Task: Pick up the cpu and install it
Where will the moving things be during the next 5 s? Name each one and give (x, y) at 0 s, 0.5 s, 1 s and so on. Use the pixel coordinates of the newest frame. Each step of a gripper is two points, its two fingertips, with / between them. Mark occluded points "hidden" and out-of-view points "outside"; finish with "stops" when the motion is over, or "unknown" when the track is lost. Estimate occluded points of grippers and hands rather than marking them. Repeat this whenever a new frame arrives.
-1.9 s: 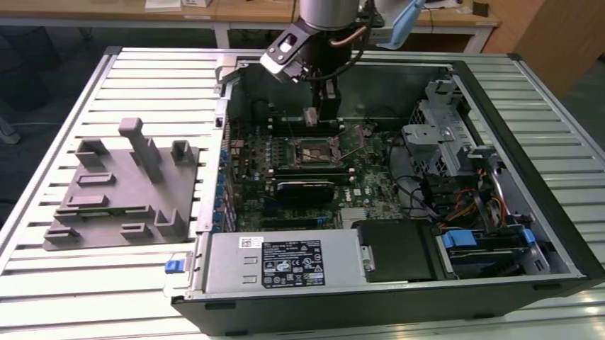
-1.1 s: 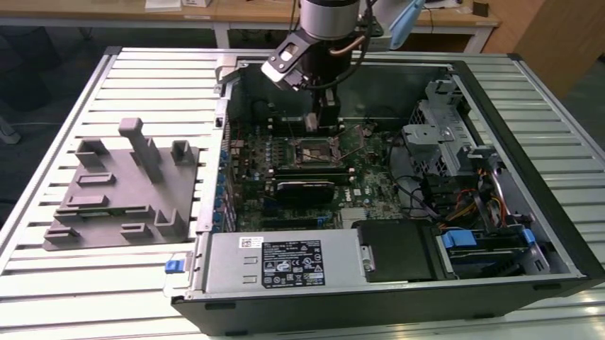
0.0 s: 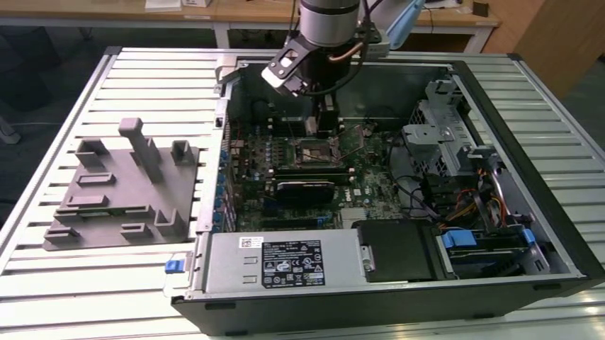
square silver CPU: (319, 126) (318, 128) (318, 130) (317, 132) (317, 134) (317, 135) (317, 137) (317, 140) (317, 143) stops
gripper: (320, 142)/(317, 125) (320, 145)/(317, 128) (319, 147)/(317, 129) (319, 148)/(317, 131) (319, 150)/(316, 133) (319, 152)/(316, 135) (319, 154)/(316, 137) (318, 157)/(316, 140) stops

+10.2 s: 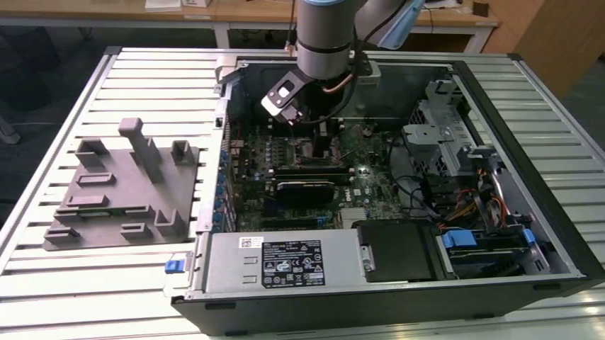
gripper: (317, 160)/(314, 142) (316, 154)/(315, 143) (316, 149)/(315, 145) (316, 145)/(316, 145) (316, 143)/(316, 143) (316, 141)/(316, 141) (316, 140)/(316, 139) (316, 139)/(316, 138) (317, 136)/(317, 136) (317, 133)/(317, 133) (318, 129)/(318, 129)

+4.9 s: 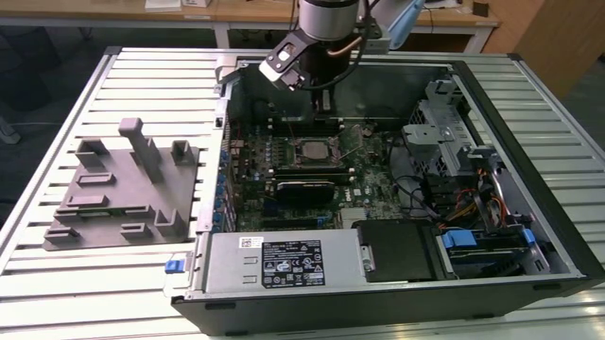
gripper: (318, 130)/(318, 130) (318, 125)/(318, 124) (319, 127)/(319, 127) (319, 129)/(319, 129) (322, 129)/(322, 129) (325, 129)/(325, 128) (326, 126)/(326, 126) (332, 126)/(332, 126) (336, 124)/(336, 124) (340, 125)/(340, 125) (345, 127)/(344, 127)

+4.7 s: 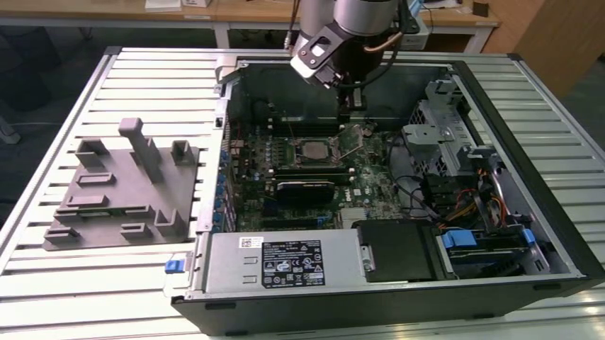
gripper: (342, 126)/(342, 125) (346, 128)/(346, 128) (350, 129)/(350, 129) (352, 130)/(352, 129) (353, 130)/(353, 130) (354, 131)/(354, 130) (357, 131)/(357, 130) (358, 131)/(358, 131) (360, 131)/(360, 131) stops

